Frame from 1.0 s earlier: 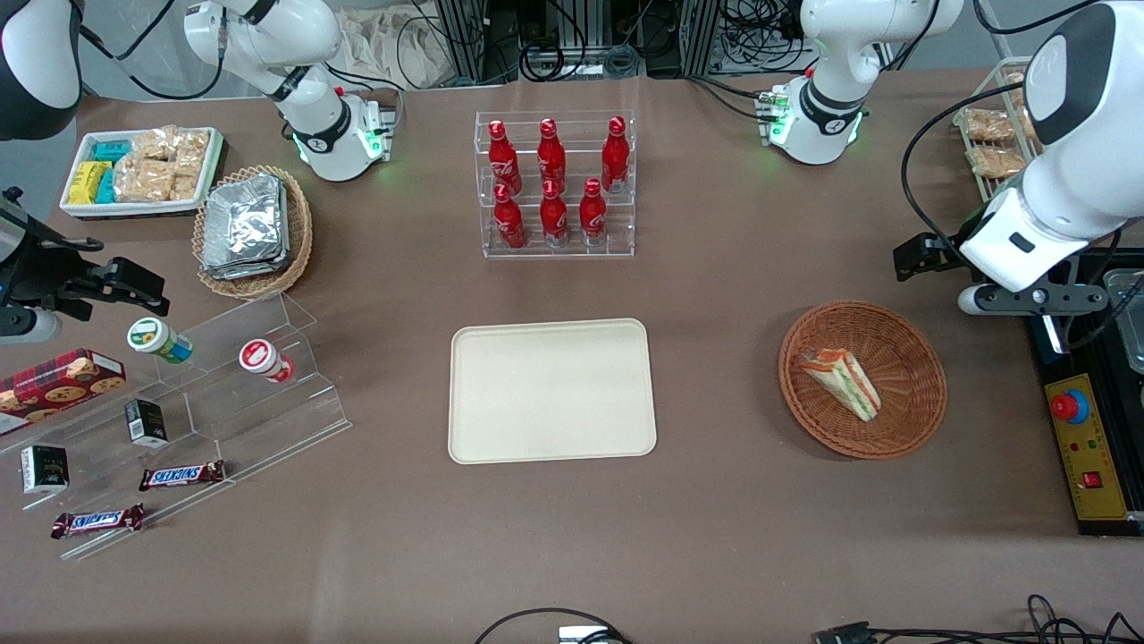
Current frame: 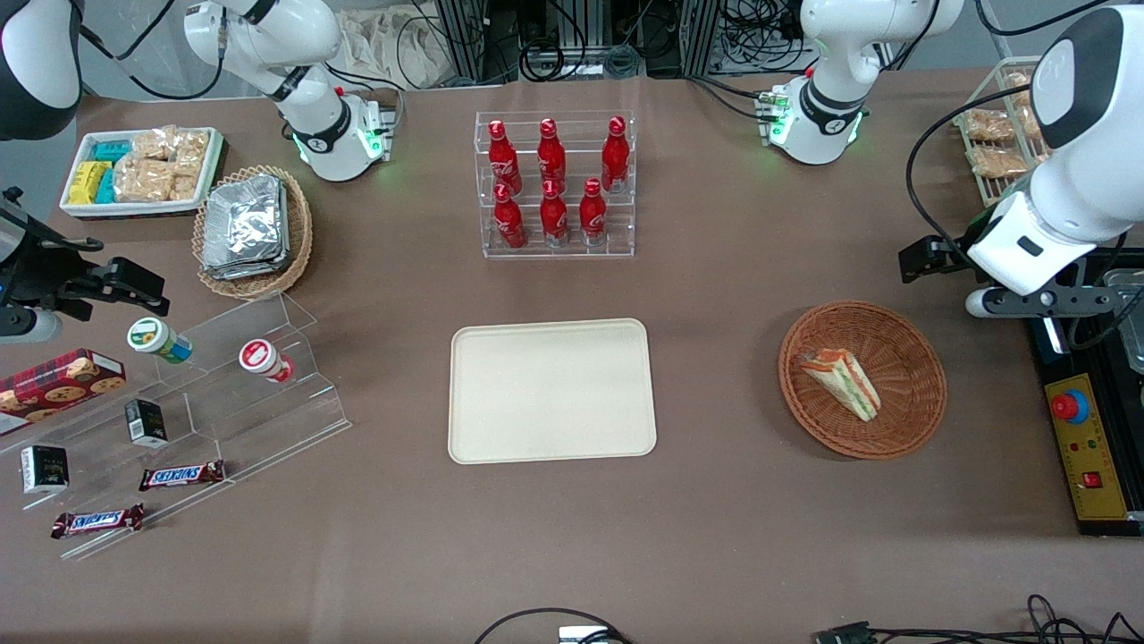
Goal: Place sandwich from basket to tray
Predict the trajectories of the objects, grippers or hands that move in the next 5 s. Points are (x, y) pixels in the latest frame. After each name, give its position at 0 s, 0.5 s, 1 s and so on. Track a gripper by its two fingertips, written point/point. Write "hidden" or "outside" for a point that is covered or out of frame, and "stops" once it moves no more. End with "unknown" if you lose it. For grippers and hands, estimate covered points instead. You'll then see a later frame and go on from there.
wrapped triangular sandwich: (844, 381) (844, 381) (844, 381) (844, 381) (844, 381) (842, 380) (823, 369) (725, 370) (651, 377) (630, 383) (627, 385)
gripper: (906, 277)/(974, 276) (895, 318)/(952, 299) (861, 371)/(906, 343) (840, 391)/(880, 362) (824, 394)/(861, 365) (829, 384)/(847, 371) (831, 364)/(843, 360) (718, 364)/(730, 364) (641, 369)/(652, 370) (622, 369)/(632, 370) (612, 378)/(653, 384)

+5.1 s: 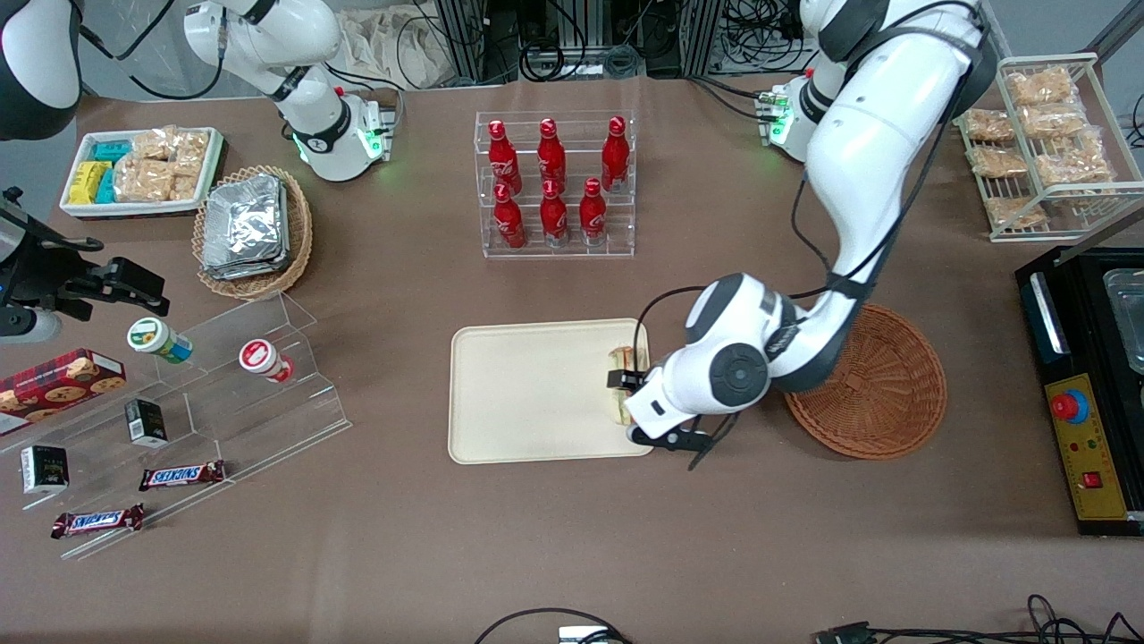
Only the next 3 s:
gripper: (618, 384)/(666, 390) (738, 361)/(797, 363) (893, 277)/(963, 279) (889, 267)/(959, 267) (881, 253)/(950, 254) (899, 257)/(969, 257) (899, 259)/(969, 259)

